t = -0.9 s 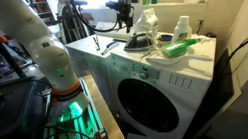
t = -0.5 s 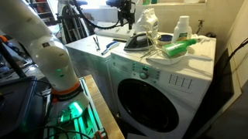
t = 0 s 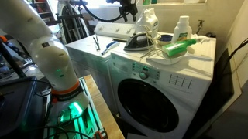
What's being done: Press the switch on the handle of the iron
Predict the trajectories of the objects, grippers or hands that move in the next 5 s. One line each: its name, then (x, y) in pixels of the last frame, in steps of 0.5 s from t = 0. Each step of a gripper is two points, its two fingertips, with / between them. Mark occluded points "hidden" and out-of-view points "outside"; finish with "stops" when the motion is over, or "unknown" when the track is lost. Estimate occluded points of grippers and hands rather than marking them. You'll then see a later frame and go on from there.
gripper: (135, 21)/(127, 22) (136, 25)/(130, 26) (135, 29)/(133, 29) (134, 31)/(134, 31) (135, 32)/(135, 32) (136, 33)/(135, 33) (135, 34)/(135, 34) (136, 34)/(135, 34) (136, 33)/(136, 33) (137, 27)/(136, 26) (136, 17)/(131, 16)

